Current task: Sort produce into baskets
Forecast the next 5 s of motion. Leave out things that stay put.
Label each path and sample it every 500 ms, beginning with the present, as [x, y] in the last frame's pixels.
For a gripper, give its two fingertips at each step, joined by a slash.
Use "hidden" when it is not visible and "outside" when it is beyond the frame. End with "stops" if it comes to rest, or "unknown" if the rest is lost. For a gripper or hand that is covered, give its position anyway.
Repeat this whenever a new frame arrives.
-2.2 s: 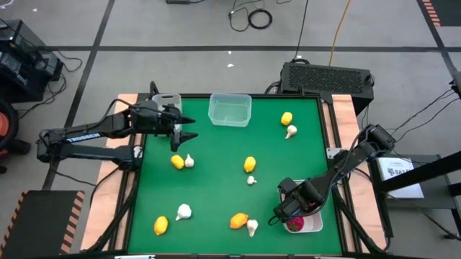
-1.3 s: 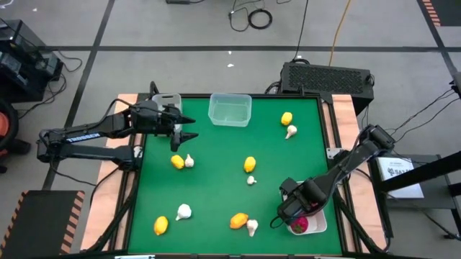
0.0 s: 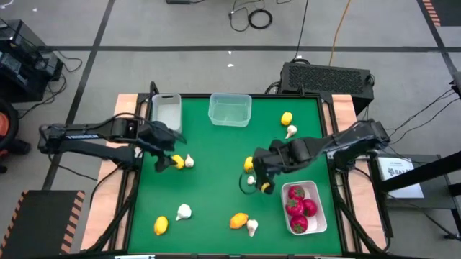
yellow lemon: [177, 162] [177, 162] [177, 162] [177, 162] [177, 161] [176, 148] [172, 120] [164, 104] [167, 109] [169, 112] [171, 113]
robot's left gripper: [174, 151]/[176, 163] [178, 153]/[173, 166] [181, 154]/[175, 167] [181, 156]/[176, 168] [180, 158]/[177, 167] [178, 147]/[176, 156] [168, 114]/[173, 121] [158, 104]/[166, 107] [159, 104]/[168, 109] [158, 106]/[169, 113] [165, 115]/[174, 121]
robot's right gripper: [258, 178]/[266, 160] [257, 172]/[264, 153] [259, 180]/[265, 160] [261, 183]/[268, 164] [261, 187]/[269, 168] [261, 190]/[268, 171] [252, 185]/[261, 167] [241, 178]/[250, 160] [240, 178]/[250, 161] [241, 178]/[251, 160] [244, 175]/[254, 157]

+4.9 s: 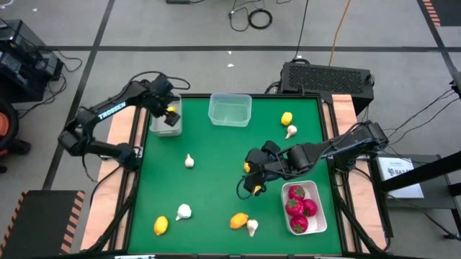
yellow lemon: [161, 225] [161, 225] [161, 225] [161, 225] [159, 226] [157, 227] hidden hidden [163, 175] [164, 157] [166, 128]
robot's left gripper: [164, 115]/[173, 121] [173, 134]/[179, 141] [158, 180]/[164, 190] [152, 207]/[163, 214] [155, 225]/[167, 232] [152, 218]/[163, 226] [151, 221]/[161, 229] [151, 220]/[160, 228] [157, 197]/[165, 203] [156, 130]/[165, 132] [157, 109]/[167, 112]
robot's right gripper: [244, 176]/[254, 158] [244, 173]/[254, 155] [245, 173]/[253, 154] [246, 174]/[252, 154] [250, 183]/[250, 162] [248, 181]/[250, 161] [245, 179]/[247, 159] [242, 179]/[245, 159] [242, 178]/[246, 158] [239, 177]/[244, 158] [237, 184]/[245, 167]

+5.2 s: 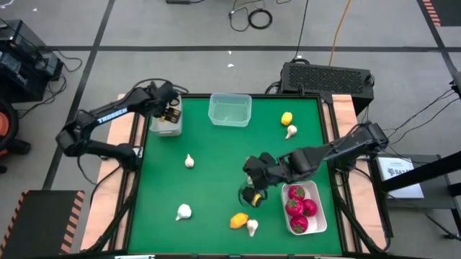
yellow lemon: [287, 118] [287, 118] [287, 118] [287, 118] [287, 118] [287, 118] hidden hidden hidden [247, 157] [246, 169]
robot's left gripper: [158, 110]/[168, 114] [159, 111]/[171, 118] [180, 120]/[190, 127] [206, 136]/[213, 146] [191, 130]/[200, 139] [191, 128]/[200, 137] [191, 128]/[200, 137] [191, 129]/[200, 137] [199, 128]/[206, 139] [232, 148]/[228, 167] [243, 162]/[237, 181]
robot's right gripper: [240, 191]/[249, 174] [246, 196]/[256, 178] [252, 175]/[266, 161] [278, 132]/[297, 125] [278, 121]/[295, 118] [278, 119]/[294, 118] [278, 123]/[291, 122] [280, 123]/[287, 122] [260, 130]/[264, 128] [247, 165]/[247, 161] [247, 180]/[247, 175]

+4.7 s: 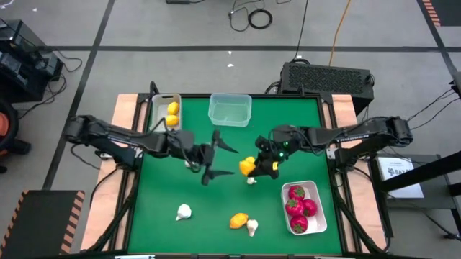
yellow lemon: [246, 168] [246, 170] [246, 170] [246, 170] [228, 155] [179, 120] [165, 116] [161, 120] [161, 122] hidden [161, 122]
robot's left gripper: [238, 154]/[234, 173] [245, 162]/[239, 181] [249, 162]/[245, 181] [248, 166]/[245, 178] [233, 152]/[232, 163] [167, 118]/[174, 123] [155, 112]/[163, 115] [153, 112]/[164, 116] [162, 114]/[173, 119] [200, 135]/[208, 143] [233, 164]/[241, 172]
robot's right gripper: [248, 175]/[248, 171] [247, 179]/[247, 175] [246, 179]/[246, 175] [246, 179]/[246, 175] [245, 176]/[244, 168] [246, 176]/[245, 166] [247, 176]/[245, 165] [251, 181]/[250, 170] [251, 184]/[252, 175] [252, 194]/[255, 186] [253, 195]/[256, 188]

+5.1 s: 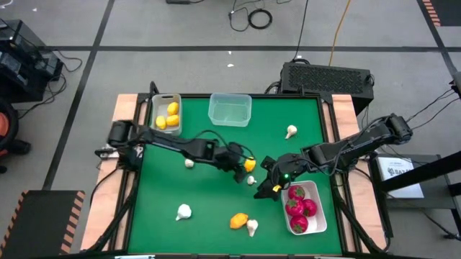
yellow lemon: [249, 164] hidden [249, 164] hidden hidden hidden [165, 111] [163, 110] hidden [163, 110] [163, 110]
robot's left gripper: [239, 164]/[247, 172] [247, 159]/[256, 167] [244, 160]/[254, 167] [245, 162]/[252, 167] [224, 140]/[230, 145] [171, 101]/[178, 107] [160, 104]/[168, 108] [156, 104]/[167, 111] [180, 122]/[190, 129] [219, 173]/[222, 186] [224, 214]/[223, 231]
robot's right gripper: [254, 197]/[257, 190] [268, 198]/[270, 190] [277, 193]/[278, 183] [277, 190]/[278, 179] [273, 187]/[273, 175] [260, 168]/[262, 159] [254, 149]/[259, 142] [250, 157]/[255, 150] [255, 176]/[257, 166] [259, 189]/[259, 178] [258, 209]/[257, 199]

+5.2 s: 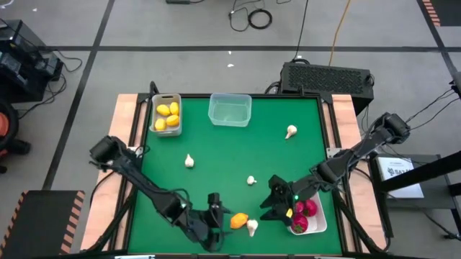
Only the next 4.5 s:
orange-yellow lemon: [239, 220] [239, 220] [239, 220] [240, 218] [240, 211] [222, 165] [194, 129] [168, 117] [167, 120] [167, 124]
robot's left gripper: [233, 214]/[233, 232] [239, 210]/[241, 227] [239, 211]/[242, 227] [239, 210]/[242, 225] [240, 212]/[242, 223] [224, 161]/[229, 169] [183, 118]/[190, 125] [161, 117]/[168, 122] [162, 114]/[171, 122] [171, 125]/[179, 132]
robot's right gripper: [261, 218]/[261, 208] [269, 222]/[268, 210] [272, 216]/[271, 203] [273, 213]/[270, 200] [271, 209]/[269, 196] [268, 200]/[265, 187] [259, 179]/[258, 167] [248, 162]/[250, 153] [247, 160]/[249, 152] [249, 166]/[250, 158]

